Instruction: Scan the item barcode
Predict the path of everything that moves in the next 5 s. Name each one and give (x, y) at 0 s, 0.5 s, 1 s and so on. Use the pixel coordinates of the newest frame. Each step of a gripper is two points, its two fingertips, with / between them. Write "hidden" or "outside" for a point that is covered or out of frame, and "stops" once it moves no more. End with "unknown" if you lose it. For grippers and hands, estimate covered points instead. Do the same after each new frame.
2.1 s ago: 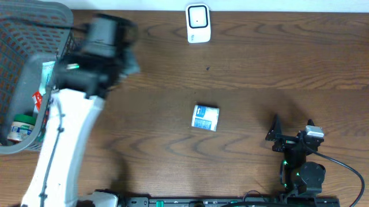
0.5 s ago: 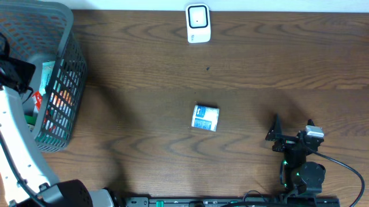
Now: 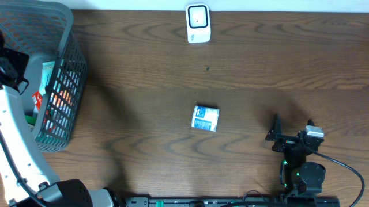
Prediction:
robot's left gripper: (3, 88)/(12, 62) outside outside outside outside outside (7, 126)/(18, 107) (6, 130)/(17, 112) (1, 117)/(11, 100) (4, 131)/(13, 112) (10, 137)/(21, 115)

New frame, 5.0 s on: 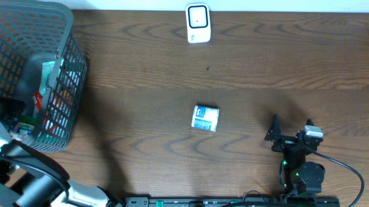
robot's left gripper: (9, 136)/(19, 115) (10, 142)/(22, 118) (18, 142)/(28, 121) (8, 112)/(22, 89) outside/(16, 100) outside/(20, 112) (3, 137)/(24, 119) (13, 128)/(30, 110) (17, 128)/(32, 112) outside outside

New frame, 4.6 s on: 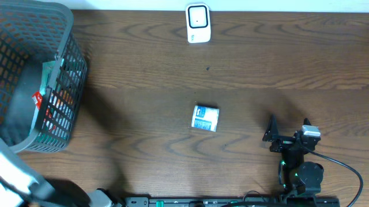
green-lidded jar: hidden hidden (158, 108) (161, 109) (165, 111) stops
robot's left gripper: outside (21, 60)/(45, 45) (131, 92)/(152, 89) (157, 110)/(176, 111) (157, 111)/(179, 112) (158, 110)/(179, 111) (147, 93)/(174, 94) (34, 63)/(64, 43) (6, 99)/(24, 74) (22, 119)/(34, 100) (32, 121)/(42, 108)

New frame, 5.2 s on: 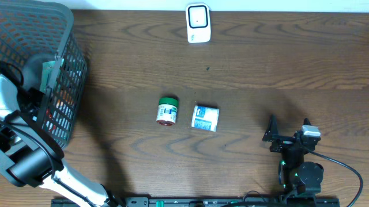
red stick sachet: (43, 110) (43, 110) (40, 107) (17, 83) (78, 79) (140, 93) (150, 100) (150, 103) (151, 107) stops
robot's left gripper: (39, 123)/(50, 110) (42, 127)/(53, 114) (40, 113)/(42, 111) outside/(0, 82) (87, 83)/(88, 82) (151, 104)/(152, 104) (147, 108)/(148, 108) (143, 106)/(144, 106) (134, 108)/(153, 108) (143, 107)/(144, 107) (145, 110)/(146, 110)

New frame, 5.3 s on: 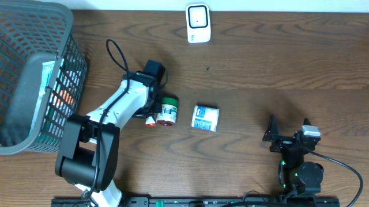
robot's left gripper: (144, 112)/(145, 112) (144, 109)/(145, 109) (151, 111)/(152, 111) (150, 116)/(151, 116) (149, 114)/(150, 114) (144, 103)/(145, 102) (145, 112)/(145, 111) (142, 101)/(143, 101) (134, 105)/(135, 104) (144, 112)/(145, 112) (138, 109)/(139, 108)

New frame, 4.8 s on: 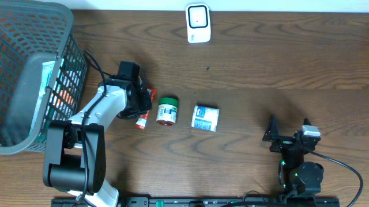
robot's left gripper: (143, 110)/(144, 110) (134, 109)/(135, 109) (140, 116)/(141, 116) (133, 107)/(134, 107) (80, 50)/(96, 43) (1, 75)/(14, 58) (20, 88)/(40, 71) (44, 96)/(65, 82) (51, 102)/(73, 88) (54, 104)/(68, 95) (44, 95)/(46, 93)

